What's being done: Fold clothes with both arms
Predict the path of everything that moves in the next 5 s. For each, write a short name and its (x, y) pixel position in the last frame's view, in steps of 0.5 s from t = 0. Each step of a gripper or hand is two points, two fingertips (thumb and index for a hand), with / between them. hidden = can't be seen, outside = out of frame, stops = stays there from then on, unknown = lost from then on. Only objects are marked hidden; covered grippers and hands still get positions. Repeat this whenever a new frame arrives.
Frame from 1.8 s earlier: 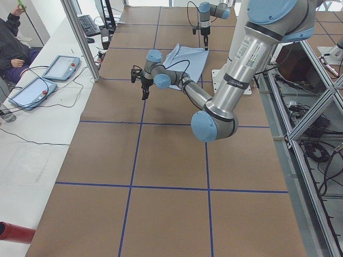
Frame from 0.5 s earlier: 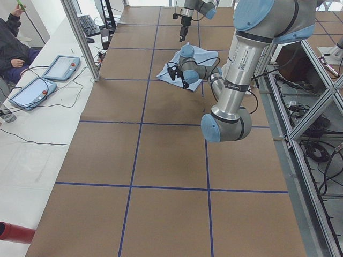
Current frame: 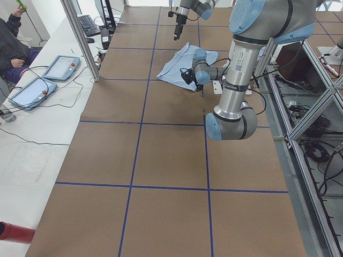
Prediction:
light blue shirt: (188, 67) (188, 67) (188, 67) (188, 67) (182, 70) (177, 74) (172, 78) (164, 78) (160, 78) stops
robot's left gripper: (197, 91)/(191, 83) (198, 93)/(192, 85) (197, 92)/(192, 86) (194, 90)/(193, 89) (186, 88)/(186, 88) (164, 91)/(164, 91) (142, 92)/(142, 92) (130, 88)/(130, 88) (125, 89)/(125, 87) (125, 95)/(124, 85) (133, 91)/(133, 80)
robot's right gripper: (175, 41)/(177, 40) (175, 41)/(177, 40) (175, 41)/(177, 40) (174, 41)/(177, 40) (174, 42)/(176, 40) (174, 42)/(176, 41) (173, 43)/(176, 41) (173, 44)/(176, 42) (173, 45)/(176, 43) (173, 51)/(175, 48) (178, 63)/(178, 56)

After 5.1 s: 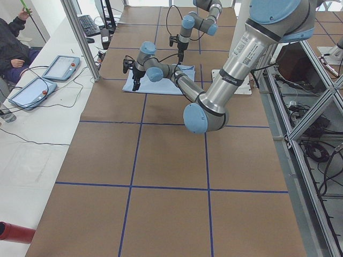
robot's right gripper: (180, 65)/(179, 58) (189, 70)/(187, 62) (191, 70)/(189, 61) (191, 69)/(188, 60) (188, 66)/(186, 57) (186, 63)/(184, 54) (182, 63)/(180, 54) (180, 68)/(178, 60) (182, 68)/(179, 60) (179, 65)/(177, 57) (177, 56)/(175, 47)

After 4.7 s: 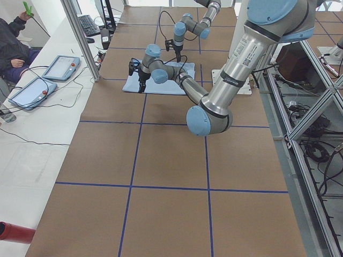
robot's left gripper: (140, 93)/(140, 82) (140, 93)/(140, 82) (155, 96)/(154, 85) (181, 92)/(176, 82) (193, 94)/(186, 85) (193, 96)/(187, 88) (192, 96)/(187, 89) (189, 93)/(188, 92) (189, 92)/(189, 92) (192, 86)/(192, 86) (193, 85)/(193, 84)
robot's right gripper: (178, 62)/(176, 54) (176, 55)/(174, 47) (176, 54)/(175, 46) (178, 53)/(178, 47) (178, 55)/(177, 49) (177, 55)/(177, 50) (177, 55)/(177, 50) (177, 55)/(176, 50) (177, 55)/(177, 50) (181, 59)/(182, 54) (188, 65)/(191, 60)

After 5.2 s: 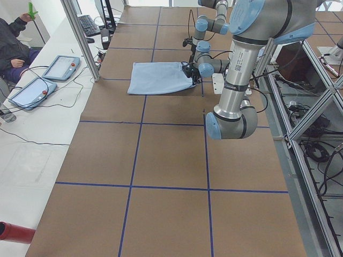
light blue shirt: (162, 78) (162, 78) (162, 78) (162, 78) (162, 78) (163, 78) (163, 78) (164, 78) (169, 79) (175, 81) (170, 81)
robot's left gripper: (194, 85)/(193, 84) (194, 85)/(193, 84) (194, 86)/(193, 85) (194, 86)/(193, 85) (194, 85)/(193, 85) (194, 85)/(193, 85) (194, 85)/(194, 85) (196, 84)/(195, 83) (209, 78)/(208, 78) (206, 78)/(206, 77) (190, 81)/(189, 81)
robot's right gripper: (191, 67)/(194, 62) (194, 70)/(198, 64) (194, 71)/(198, 65) (194, 71)/(198, 65) (194, 71)/(198, 66) (195, 71)/(197, 68) (194, 69)/(194, 69) (193, 67)/(193, 67) (199, 62)/(199, 62) (195, 62)/(195, 61) (177, 63)/(177, 63)

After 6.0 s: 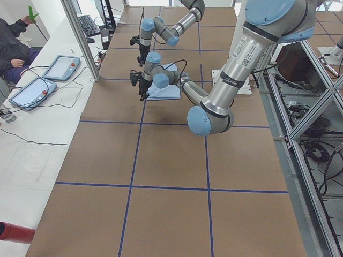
hand on the right: (31, 16)/(35, 19) (32, 18)/(35, 21) (33, 19)/(36, 23) (34, 21)/(38, 24) (36, 23)/(40, 26) (37, 24)/(41, 27) stops
robot's left gripper: (142, 100)/(141, 96) (141, 102)/(138, 92) (141, 100)/(140, 89) (141, 99)/(140, 88) (142, 97)/(141, 87) (143, 96)/(141, 86) (143, 95)/(142, 84) (144, 96)/(142, 85) (136, 104)/(137, 93) (116, 128)/(122, 116) (118, 165)/(128, 150)
robot's right gripper: (142, 67)/(144, 65) (137, 66)/(142, 61) (147, 71)/(150, 63) (150, 70)/(151, 61) (150, 71)/(151, 62) (151, 72)/(152, 63) (150, 70)/(151, 61) (146, 64)/(146, 55) (142, 49)/(142, 40) (145, 22)/(144, 16) (159, 6)/(158, 3)

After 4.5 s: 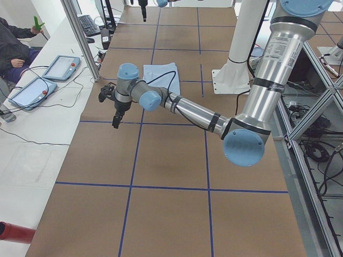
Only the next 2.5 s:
robot's left gripper: (116, 129)/(122, 117) (119, 167)/(129, 151) (133, 188)/(142, 170) (141, 193)/(147, 175) (143, 194)/(149, 176) (143, 195)/(149, 176)
robot's right gripper: (146, 21)/(144, 15) (159, 6)/(158, 3) (168, 6)/(167, 3) (171, 7)/(171, 4) (173, 6)/(174, 3) (173, 5)/(174, 2)

